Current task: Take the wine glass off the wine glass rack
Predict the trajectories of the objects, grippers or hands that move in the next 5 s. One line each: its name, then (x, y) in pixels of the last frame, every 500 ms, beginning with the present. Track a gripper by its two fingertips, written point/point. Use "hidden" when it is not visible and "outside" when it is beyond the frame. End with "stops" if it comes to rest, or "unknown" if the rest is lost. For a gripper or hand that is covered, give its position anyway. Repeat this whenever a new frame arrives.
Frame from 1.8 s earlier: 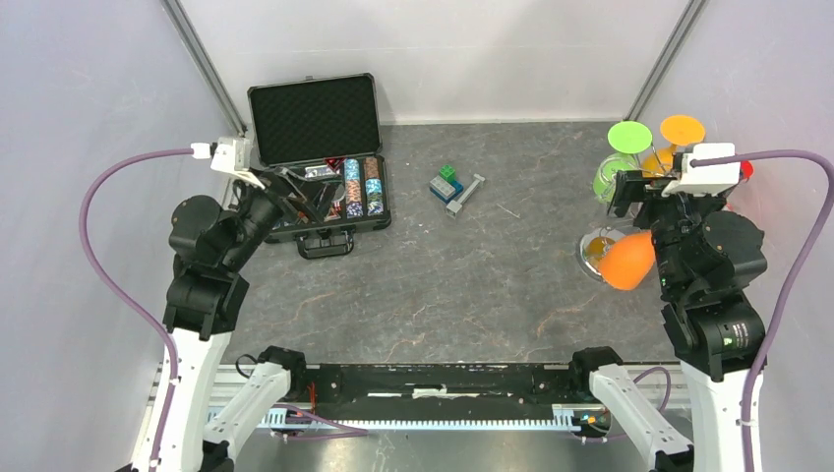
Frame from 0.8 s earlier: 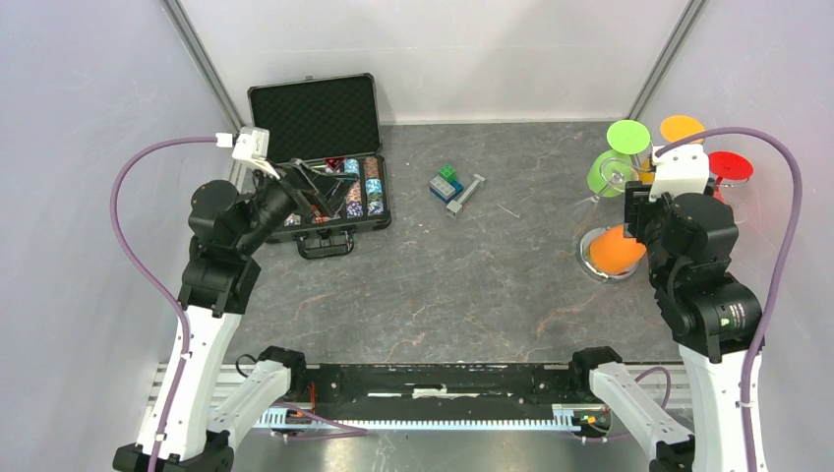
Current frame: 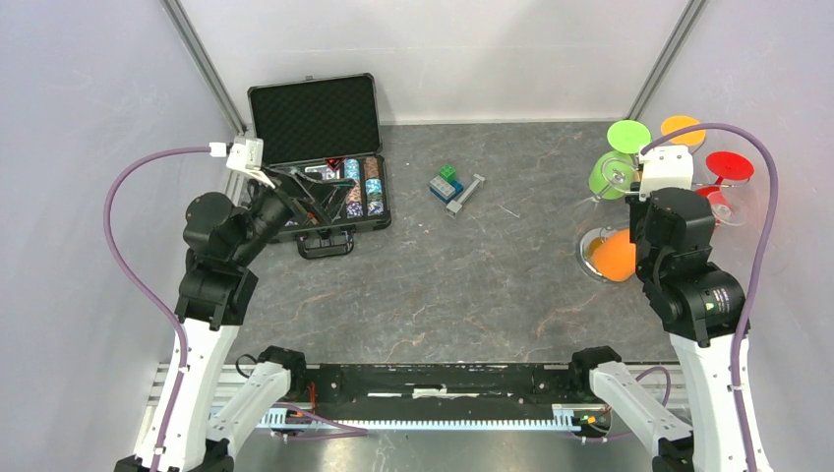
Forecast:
orange plastic wine glass: (639, 248) (640, 246) (634, 248) (626, 240) (623, 240) (619, 236) (630, 230) (642, 235) (617, 246) (533, 237) (457, 215)
robot's left gripper: (322, 174)/(352, 179) (322, 173)/(351, 178) (321, 173)/(351, 177) (320, 172)/(350, 176) (319, 173)/(349, 176) (319, 173)/(349, 175) (318, 173)/(348, 175) (317, 172)/(348, 174) (322, 174)/(352, 177) (343, 186)/(366, 188) (362, 198)/(373, 200)
robot's right gripper: (647, 206)/(661, 206) (656, 208)/(660, 208) (658, 212)/(666, 210) (663, 207)/(663, 207) (662, 203)/(662, 203) (652, 202)/(652, 202) (658, 198)/(658, 198) (685, 203)/(685, 203) (666, 218)/(666, 218) (579, 194)/(579, 194) (509, 176)/(509, 176)

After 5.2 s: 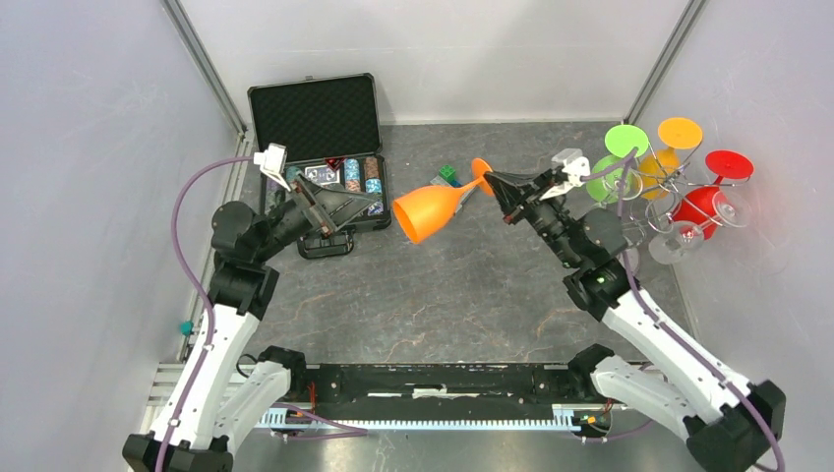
orange plastic wine glass: (435, 206) (415, 196) (421, 182) (408, 197) (395, 198) (361, 207) (309, 252) (289, 266) stops
robot's left gripper: (368, 197)/(375, 195) (373, 190)/(379, 181) (367, 197)/(377, 184) (379, 195)/(384, 189) (384, 195)/(384, 195) (354, 207)/(354, 207) (311, 254)/(311, 254) (303, 258)/(304, 258) (287, 249)/(305, 247) (308, 212)/(345, 208) (336, 206)/(368, 204)
robot's right gripper: (487, 172)/(487, 172) (462, 172)/(462, 172) (473, 164)/(473, 164) (454, 175)/(454, 175) (444, 177)/(446, 176) (444, 183)/(482, 167) (465, 186)/(505, 172) (476, 186)/(517, 173) (492, 176)/(536, 161) (548, 162)/(591, 146) (580, 166)/(609, 149)

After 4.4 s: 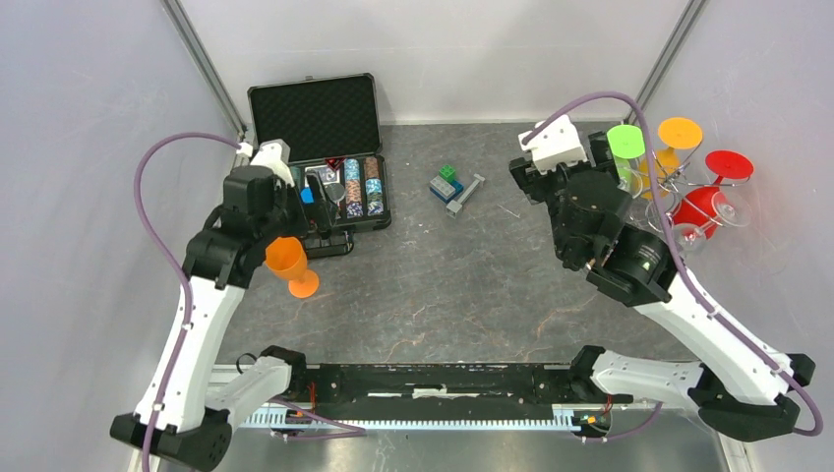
robot's left gripper: (297, 214)/(336, 208) (335, 205)/(367, 203) (338, 208)/(370, 205) stops
robot's right gripper: (540, 158)/(588, 142) (578, 164)/(610, 146) (593, 170)/(611, 159) (605, 181)/(616, 174) (611, 186)/(615, 184) (616, 181)/(616, 181) (619, 181)/(622, 179) (613, 172)/(613, 172) (612, 163)/(612, 163) (625, 160)/(625, 160) (639, 175)/(639, 175)

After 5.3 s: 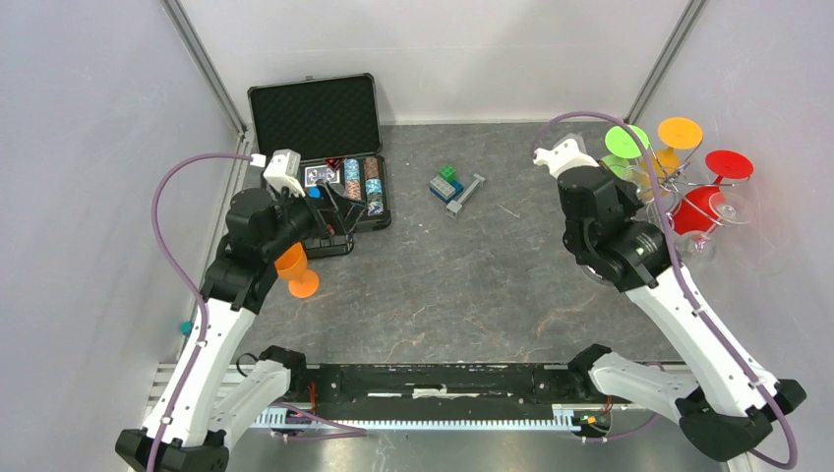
clear champagne flute: (612, 203) (583, 209) (474, 241) (422, 273) (381, 299) (371, 292) (364, 285) (367, 286) (367, 263) (351, 210) (332, 178)
robot's left gripper: (332, 203)/(363, 203) (336, 196)/(366, 198) (379, 201)/(396, 206) (392, 223)/(401, 228) (394, 245)/(398, 254) (398, 267)/(399, 274) (399, 269)/(401, 274) (399, 266)/(401, 270) (396, 250)/(396, 250) (344, 170)/(344, 170) (308, 145)/(308, 145)
robot's right gripper: (631, 184)/(631, 184) (595, 190)/(595, 190) (519, 197)/(519, 197) (439, 230)/(439, 230) (411, 241)/(411, 241) (399, 244)/(399, 244) (399, 233)/(399, 233) (399, 238)/(399, 238) (400, 236)/(417, 201) (409, 226)/(430, 207) (386, 217)/(392, 211)

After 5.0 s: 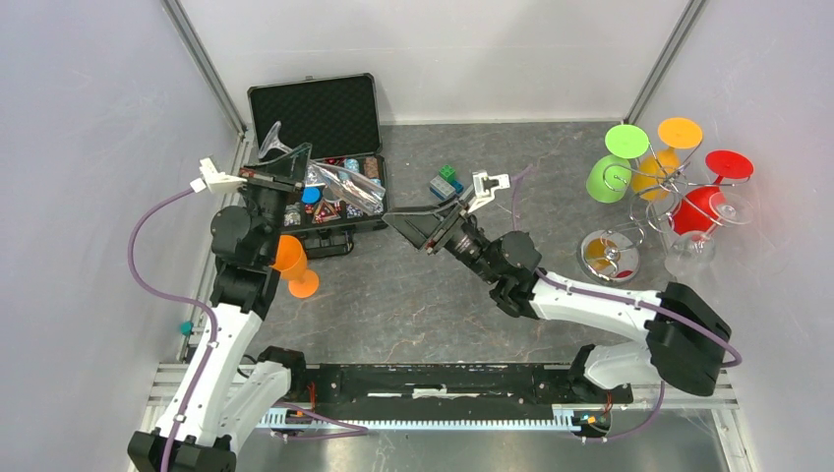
clear champagne flute: (331, 176) (326, 175) (323, 175) (321, 175) (342, 170) (370, 165) (367, 202) (348, 258) (344, 266) stops
robot's left gripper: (306, 144)/(306, 144) (300, 144)/(300, 144) (299, 145)/(299, 144) (297, 146)/(297, 146) (308, 159)/(315, 150) (299, 189)/(323, 181) (250, 197)/(280, 181) (200, 210)/(233, 186) (203, 214)/(238, 190) stops
robot's right gripper: (384, 216)/(389, 211) (376, 209)/(377, 205) (375, 206)/(378, 202) (365, 195)/(367, 194) (367, 190)/(367, 190) (398, 173)/(398, 173) (384, 247)/(384, 247) (371, 270)/(371, 270) (356, 287)/(356, 287) (353, 286)/(352, 278) (340, 274)/(339, 271)

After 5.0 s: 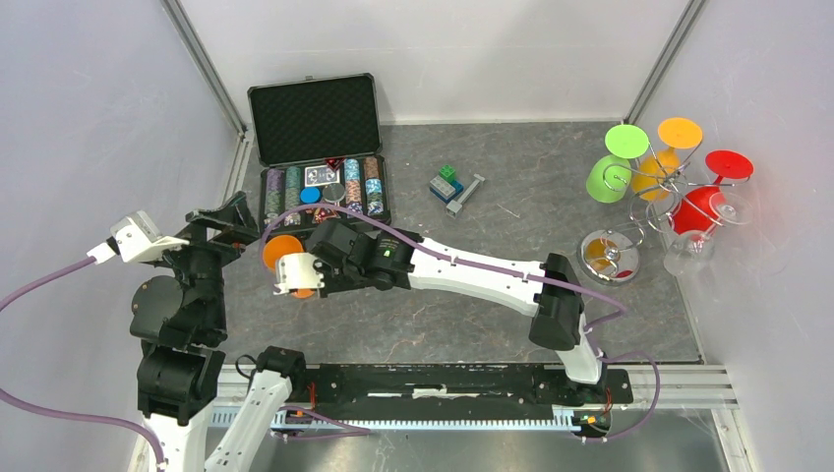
robot's left gripper: (204, 214)/(239, 191) (204, 212)/(239, 188) (208, 209)/(244, 185) (209, 208)/(245, 184) (208, 206)/(245, 182) (221, 203)/(258, 183) (252, 201)/(288, 186) (260, 198)/(297, 184) stops
robot's right gripper: (339, 274)/(339, 271) (346, 281)/(346, 281) (356, 293)/(356, 293) (345, 288)/(342, 280) (337, 270)/(335, 248) (395, 187)/(408, 160) (552, 128)/(578, 110) (581, 143)/(603, 126) (595, 143)/(617, 127) (605, 146)/(618, 137) (609, 144)/(619, 136)

